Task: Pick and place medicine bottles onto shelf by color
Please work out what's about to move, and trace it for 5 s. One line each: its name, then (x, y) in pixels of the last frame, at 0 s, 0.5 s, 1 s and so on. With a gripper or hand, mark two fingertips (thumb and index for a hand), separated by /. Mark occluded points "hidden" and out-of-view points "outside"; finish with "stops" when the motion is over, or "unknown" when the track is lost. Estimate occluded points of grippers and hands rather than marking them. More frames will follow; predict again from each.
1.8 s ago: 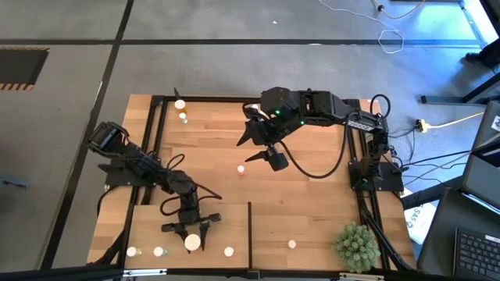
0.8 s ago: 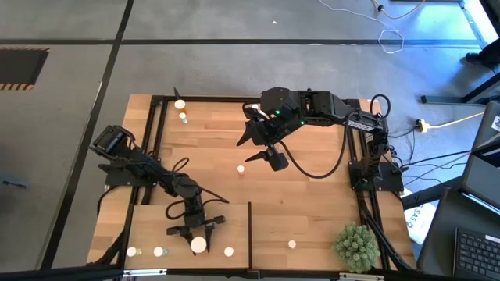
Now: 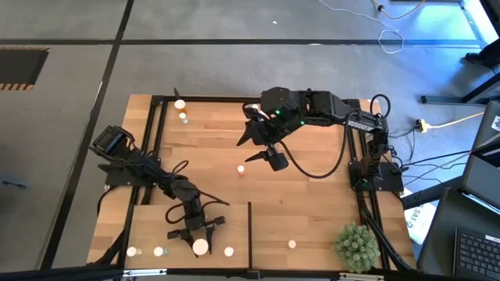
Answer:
robot's left gripper: (209, 254)/(198, 257) (206, 252)/(196, 254) (206, 252)/(193, 255) (204, 252)/(191, 254) (204, 252)/(191, 254) (205, 252)/(191, 255) (204, 252)/(190, 255) (203, 255)/(190, 257) (205, 253)/(189, 256) (204, 253)/(186, 256) (201, 253)/(182, 255)

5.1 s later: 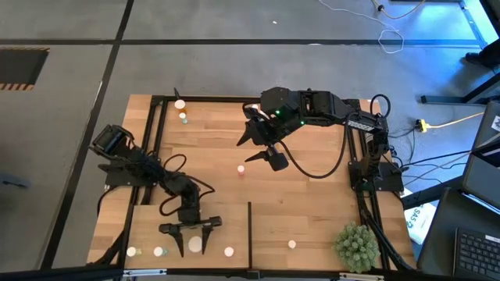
robot's left gripper: (201, 254)/(182, 256) (203, 239)/(182, 241) (208, 212)/(188, 216) (222, 179)/(203, 185) (214, 151)/(201, 161) (207, 143)/(205, 153) (205, 145)/(206, 151) (205, 145)/(206, 150) stops
robot's right gripper: (245, 161)/(238, 146) (245, 161)/(238, 146) (245, 161)/(237, 145) (244, 161)/(237, 145) (244, 161)/(236, 145) (244, 161)/(236, 145) (244, 161)/(236, 145) (237, 140)/(239, 125) (267, 133)/(275, 123) (257, 155)/(258, 143) (247, 168)/(245, 157)

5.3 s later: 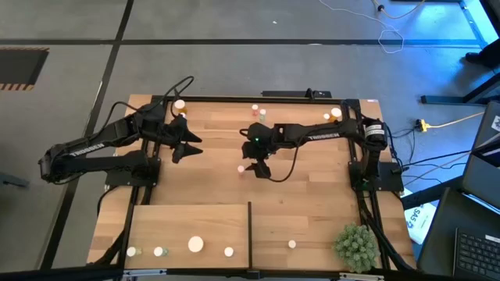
small red bottle with white cap: (241, 171) (241, 171) (241, 171) (241, 171) (241, 170) (241, 170) (240, 169) (237, 166) (230, 162) (227, 170) (232, 176)
robot's left gripper: (203, 141)/(203, 151) (202, 141)/(203, 150) (202, 141)/(203, 150) (202, 141)/(203, 150) (202, 141)/(203, 150) (202, 141)/(203, 150) (202, 141)/(203, 150) (202, 141)/(203, 150) (203, 146)/(201, 157) (203, 149)/(199, 161) (201, 146)/(197, 161)
robot's right gripper: (246, 170)/(244, 159) (244, 172)/(242, 161) (241, 173)/(239, 162) (241, 174)/(239, 163) (241, 173)/(239, 164) (240, 172)/(239, 165) (240, 171)/(239, 165) (237, 169)/(236, 163) (228, 166)/(227, 159) (222, 171)/(221, 163) (233, 178)/(231, 170)

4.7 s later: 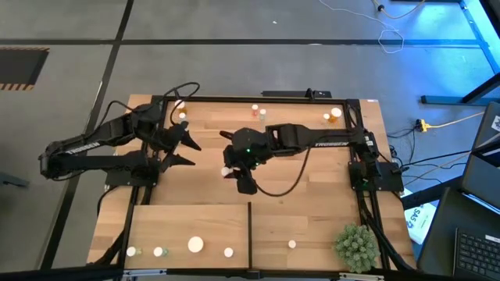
small red bottle with white cap: (226, 174) (236, 178) (246, 182) (249, 191) (242, 201) (234, 210) (233, 219) (234, 223) (234, 225) stops
hand on the left: outside outside outside outside (442, 102)/(447, 108) (375, 78)/(380, 84) (315, 71)/(319, 77) (253, 76)/(258, 82) (177, 93)/(182, 99) (101, 110)/(106, 115) outside
hand on the right: outside outside outside outside (444, 35)/(443, 41) (403, 17)/(404, 23) outside outside outside outside outside
robot's left gripper: (201, 150)/(196, 163) (204, 149)/(200, 163) (209, 154)/(205, 169) (210, 163)/(205, 177) (211, 165)/(206, 180) (209, 171)/(203, 186) (206, 175)/(199, 190) stops
robot's right gripper: (225, 177)/(224, 170) (241, 177)/(239, 169) (251, 178)/(249, 170) (249, 196)/(246, 187) (244, 206)/(240, 198) (232, 215)/(228, 208) (235, 228)/(231, 220) (234, 229)/(230, 222) stops

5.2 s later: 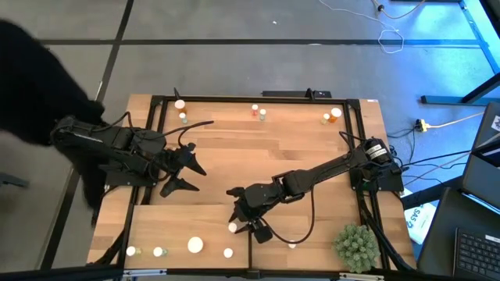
hand on the left: outside (53, 233)/(60, 236) (52, 251)/(64, 249) outside outside outside outside outside (36, 233)/(53, 214) outside outside
robot's left gripper: (206, 175)/(200, 190) (206, 175)/(199, 190) (206, 175)/(199, 190) (203, 173)/(195, 188) (201, 170)/(194, 185) (201, 170)/(194, 185) (201, 170)/(194, 185) (201, 170)/(194, 185) (200, 168)/(192, 184) (190, 159)/(184, 175) (179, 146)/(174, 162)
robot's right gripper: (235, 233)/(229, 222) (235, 233)/(230, 222) (235, 232)/(229, 220) (242, 219)/(235, 206) (253, 187)/(247, 173) (253, 177)/(248, 163) (253, 174)/(247, 160) (252, 172)/(247, 158) (251, 172)/(246, 158) (260, 166)/(254, 153) (278, 159)/(271, 145)

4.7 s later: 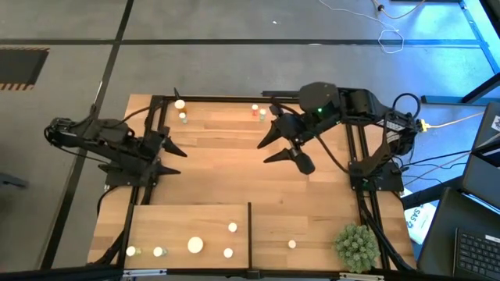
hand on the right: outside outside outside outside outside outside (59, 244)/(66, 250) (56, 226)/(61, 234) (56, 216)/(59, 227) (58, 212)/(60, 227) (57, 211)/(60, 226)
robot's left gripper: (187, 156)/(181, 172) (178, 134)/(178, 149) (170, 117)/(177, 125) (173, 113)/(184, 119) (174, 125)/(185, 127) (176, 125)/(188, 127) (172, 121)/(185, 123) (178, 121)/(190, 123) (178, 121)/(190, 122) stops
robot's right gripper: (264, 162)/(258, 149) (282, 154)/(277, 140) (281, 152)/(277, 138) (290, 149)/(285, 135) (291, 150)/(286, 136) (292, 153)/(286, 139) (288, 148)/(283, 134) (284, 141)/(281, 127) stops

